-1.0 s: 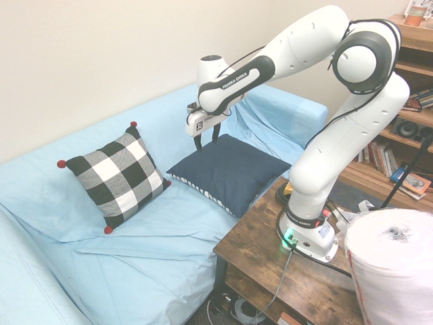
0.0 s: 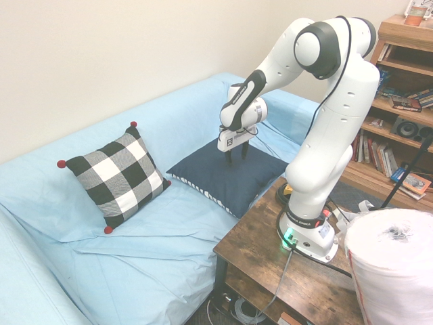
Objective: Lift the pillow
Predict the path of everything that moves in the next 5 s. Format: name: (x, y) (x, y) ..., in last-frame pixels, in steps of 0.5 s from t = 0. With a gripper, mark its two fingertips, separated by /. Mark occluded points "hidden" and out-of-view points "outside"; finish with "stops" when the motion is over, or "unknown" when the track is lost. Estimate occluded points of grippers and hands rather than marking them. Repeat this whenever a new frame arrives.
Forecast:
navy blue pillow with striped side: (229, 173) (229, 173) (229, 173) (229, 173) (229, 173) (229, 171) (225, 165) (216, 151) (201, 136) (189, 130) (186, 130)
robot gripper: (229, 166)/(244, 159) (249, 173)/(262, 166) (260, 177)/(273, 171) (263, 190)/(275, 182) (264, 192)/(275, 185) (259, 184)/(269, 178) (251, 166)/(260, 161) (232, 139)/(241, 134) (208, 116)/(218, 111) (186, 104)/(198, 99) (182, 99)/(195, 93)

